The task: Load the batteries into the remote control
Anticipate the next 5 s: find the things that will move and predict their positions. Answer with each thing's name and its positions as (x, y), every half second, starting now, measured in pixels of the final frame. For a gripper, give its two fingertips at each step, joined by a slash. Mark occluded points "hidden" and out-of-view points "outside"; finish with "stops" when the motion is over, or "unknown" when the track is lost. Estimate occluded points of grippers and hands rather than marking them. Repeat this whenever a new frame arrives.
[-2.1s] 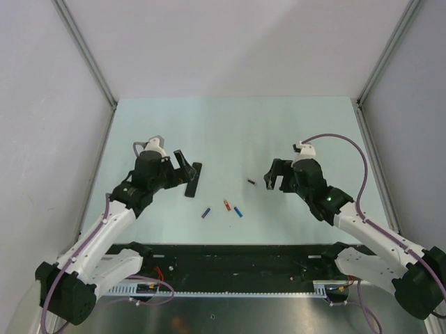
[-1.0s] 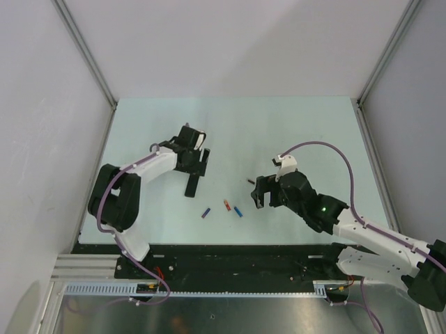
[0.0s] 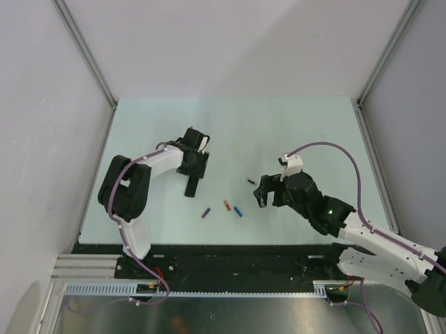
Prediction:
black remote control: (193, 180) (198, 174) (212, 157) (223, 155) (228, 157) (230, 157) (231, 161) (236, 167) (238, 172) (235, 177) (235, 177)
black battery cover: (191, 190) (195, 186) (212, 172) (226, 173) (230, 175) (232, 176) (234, 179) (240, 184) (242, 187) (240, 191) (239, 190)
robot's left gripper: (188, 175)/(200, 178) (194, 175)/(198, 176) (211, 144)/(216, 145) (224, 147)/(225, 149) (228, 148)/(228, 150) (231, 150)/(231, 152) (231, 150)/(231, 153) (223, 147)/(226, 152) (227, 168)/(242, 171) (231, 172)/(242, 173) (240, 171)/(242, 171)
robot's right gripper: (255, 192)/(277, 186) (257, 192)/(279, 187) (252, 186)/(272, 181) (237, 176)/(247, 170) (232, 175)/(238, 168) (227, 178)/(232, 172) (227, 180)/(230, 176) (233, 187)/(239, 182) (240, 194)/(249, 190) (236, 197)/(245, 192) (235, 197)/(245, 192)

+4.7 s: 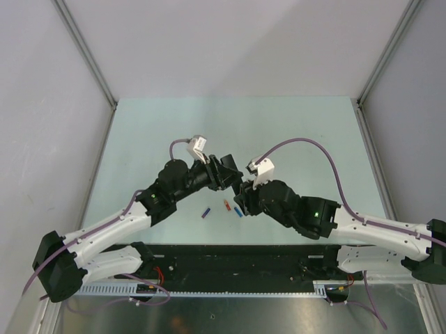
black remote control: (234, 177) (235, 177) (221, 168) (218, 168) (217, 169) (217, 169) stops
black battery cover: (240, 191) (239, 190) (228, 182) (227, 181) (226, 181) (227, 182) stops
robot's left gripper: (234, 171)/(242, 172) (240, 170)/(241, 171) (224, 160)/(225, 160) (219, 160)/(220, 160) stops
robot's right gripper: (236, 197)/(245, 192) (231, 199)/(249, 190) (244, 185)/(265, 180) (234, 183)/(243, 185) (227, 180)/(233, 183) (225, 178)/(230, 180) (226, 178)/(229, 180) (225, 179)/(229, 180) (225, 179)/(229, 181) (225, 180)/(228, 181) (230, 176)/(238, 179)

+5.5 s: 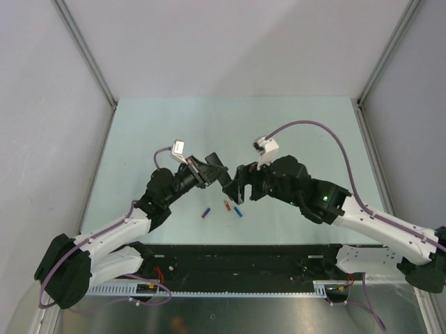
black remote control: (221, 174) (223, 175) (223, 175) (223, 175) (221, 175) (215, 176) (211, 192) (209, 197) (209, 198) stops
black battery cover: (228, 186) (230, 188) (230, 188) (230, 189) (231, 190) hidden (284, 184) (284, 184) (284, 184) hidden hidden
robot's left gripper: (225, 168)/(226, 167) (228, 169)/(229, 169) (229, 170)/(230, 170) (229, 170)/(229, 169) (228, 167)/(228, 167) (217, 167)/(218, 167) (214, 185)/(214, 185) (213, 189)/(213, 189) (213, 189)/(213, 189) (214, 191)/(215, 191) (215, 193)/(216, 193)
robot's right gripper: (224, 189)/(243, 180) (230, 202)/(247, 192) (230, 202)/(244, 193) (232, 201)/(240, 195) (234, 199)/(242, 194) (259, 187)/(268, 184) (281, 189)/(290, 188) (282, 189)/(291, 188) (278, 188)/(295, 186) (256, 181)/(270, 177) (248, 185)/(261, 180)

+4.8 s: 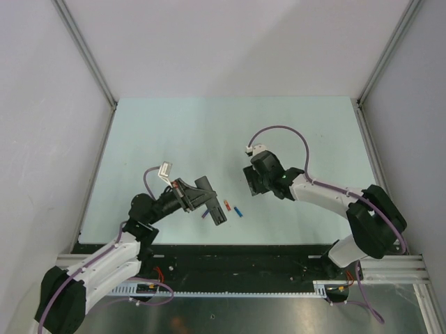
robot's right gripper: (252, 187)/(264, 182) (247, 186)/(263, 183) (242, 182)/(259, 187) (244, 179)/(257, 184) (245, 177)/(257, 182) (249, 178)/(256, 180) (242, 176)/(258, 180) (238, 173)/(250, 178) (238, 173)/(250, 180) (240, 171)/(251, 179) (242, 171)/(252, 179)

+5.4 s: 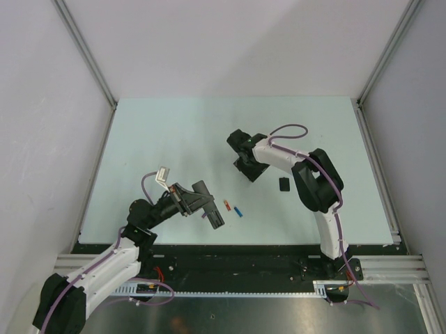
black battery: hidden (249, 175) (250, 175) hidden hidden hidden hidden hidden hidden (254, 184) hidden
robot's right gripper: (243, 171)/(252, 179) (246, 171)/(259, 179) (248, 173)/(262, 177) (245, 176)/(258, 176) (247, 178)/(252, 177) (250, 178)/(250, 178) (261, 185)/(261, 185) (255, 185)/(255, 185) (252, 188)/(255, 180) (259, 159)/(267, 158) (244, 169)/(262, 176)

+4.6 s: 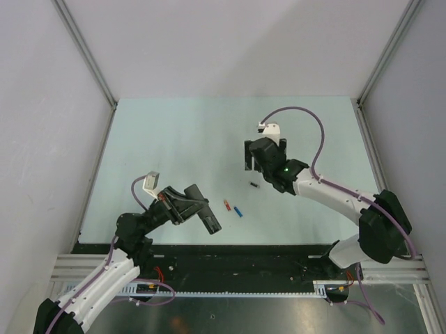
robot's right gripper: (250, 158)/(271, 157) (247, 174)/(264, 182) (249, 180)/(266, 189) (248, 182)/(264, 190) (248, 182)/(263, 189) (249, 181)/(261, 187) (250, 182)/(259, 186) (250, 179)/(260, 177) (239, 193)/(245, 185) (242, 199)/(247, 191) (241, 200)/(251, 186)

